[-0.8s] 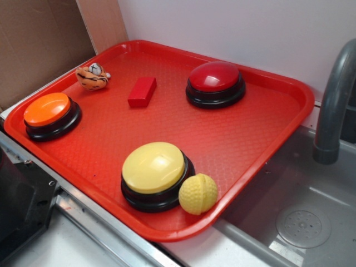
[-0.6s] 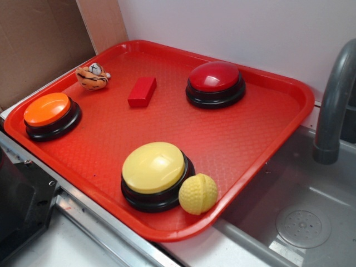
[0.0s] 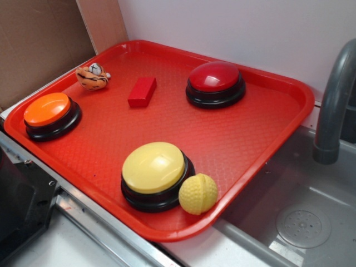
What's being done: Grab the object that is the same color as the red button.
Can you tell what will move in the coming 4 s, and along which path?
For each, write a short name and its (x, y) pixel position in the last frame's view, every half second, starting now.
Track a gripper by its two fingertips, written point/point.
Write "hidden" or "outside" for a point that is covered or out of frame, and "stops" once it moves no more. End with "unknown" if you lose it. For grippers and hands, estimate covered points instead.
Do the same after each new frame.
red rectangular block: (142, 92) (142, 92) (142, 92) (142, 92) (142, 92) (140, 89) (126, 72) (113, 56) (100, 40)
robot's right gripper: outside outside (99, 22)/(141, 21) (118, 55)/(156, 57) (122, 68)/(159, 71) (121, 87)/(157, 92) (120, 95)/(151, 99) (128, 95)/(149, 100) (99, 40)/(115, 47)

